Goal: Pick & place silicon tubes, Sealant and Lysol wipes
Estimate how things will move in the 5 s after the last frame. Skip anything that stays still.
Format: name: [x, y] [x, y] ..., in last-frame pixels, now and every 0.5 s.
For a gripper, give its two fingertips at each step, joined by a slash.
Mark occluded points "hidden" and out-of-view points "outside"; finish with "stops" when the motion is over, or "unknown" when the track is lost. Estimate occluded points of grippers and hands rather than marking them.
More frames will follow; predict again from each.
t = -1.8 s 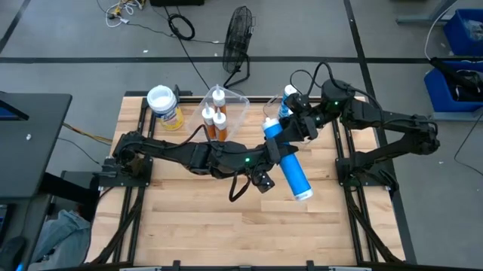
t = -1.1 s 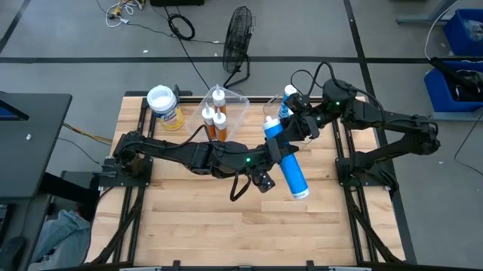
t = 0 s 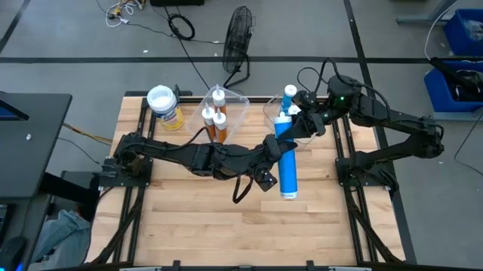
blue tube with white cap: [286, 157] [287, 156] [303, 140] [319, 125] [327, 112] [322, 109] [319, 111] [315, 113] [313, 115] [311, 117] [309, 120]
robot's left gripper: [296, 148]/[289, 156] [296, 149]/[287, 159] [295, 149]/[284, 157] [283, 131]/[278, 149] [271, 120]/[282, 143] [270, 123]/[284, 145] [270, 126]/[283, 149] stops
robot's right gripper: [279, 136]/[275, 135] [280, 136]/[276, 135] [286, 134]/[283, 133] [312, 128]/[310, 126] [329, 98]/[337, 95] [313, 102]/[323, 98] [309, 107]/[319, 104] [308, 108]/[317, 104] [307, 108]/[316, 105] [305, 110]/[314, 106] [305, 112]/[314, 109]

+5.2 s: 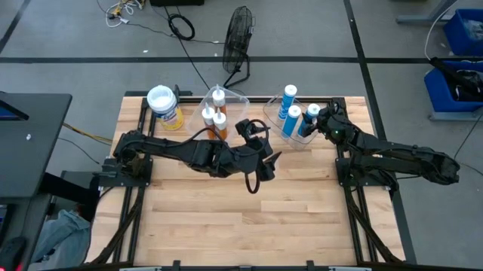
robot's left gripper: [269, 128]/[280, 151] [269, 128]/[280, 151] [269, 128]/[279, 151] [269, 130]/[279, 152] [281, 159]/[282, 169] [278, 176]/[278, 176] [253, 151]/[253, 151] [212, 146]/[212, 146] [192, 147]/[192, 147] [183, 149]/[183, 149] [186, 153]/[186, 153]
robot's right gripper: [303, 114]/[314, 108] [301, 114]/[312, 108] [303, 107]/[316, 100] [312, 101]/[322, 93] [321, 125]/[322, 125] [309, 136]/[309, 136] [291, 145]/[291, 145] [281, 150]/[282, 149] [275, 153]/[276, 152] stops

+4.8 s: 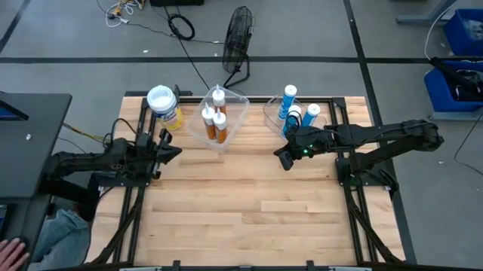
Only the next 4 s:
robot's left gripper: [181, 150]/[181, 150] [189, 156]/[189, 156] stops
robot's right gripper: [274, 154]/[275, 153] [276, 154]/[277, 154] [277, 155]/[278, 154] [286, 139]/[286, 139] [310, 139]/[310, 139] [324, 146]/[324, 146] [319, 151]/[319, 151] [303, 163]/[303, 163] [302, 160]/[302, 160]

